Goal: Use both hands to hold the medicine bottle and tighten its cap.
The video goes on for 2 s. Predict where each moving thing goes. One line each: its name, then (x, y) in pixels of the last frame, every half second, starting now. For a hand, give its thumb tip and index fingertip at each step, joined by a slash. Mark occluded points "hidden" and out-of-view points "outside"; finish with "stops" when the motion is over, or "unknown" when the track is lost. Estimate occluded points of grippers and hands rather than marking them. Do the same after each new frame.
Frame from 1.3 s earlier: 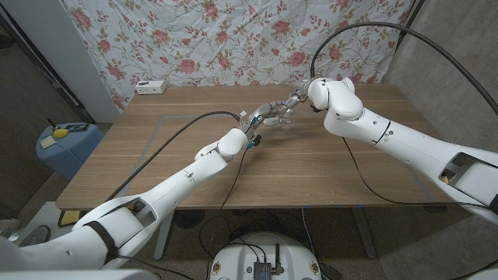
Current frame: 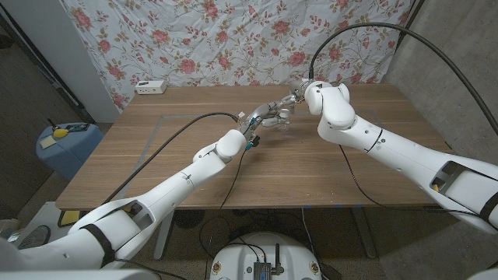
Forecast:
right robot hand: (277, 108)/(292, 111) (276, 108)/(291, 110) (276, 107)/(291, 103) (277, 106)/(291, 96) (277, 103)/(290, 93)

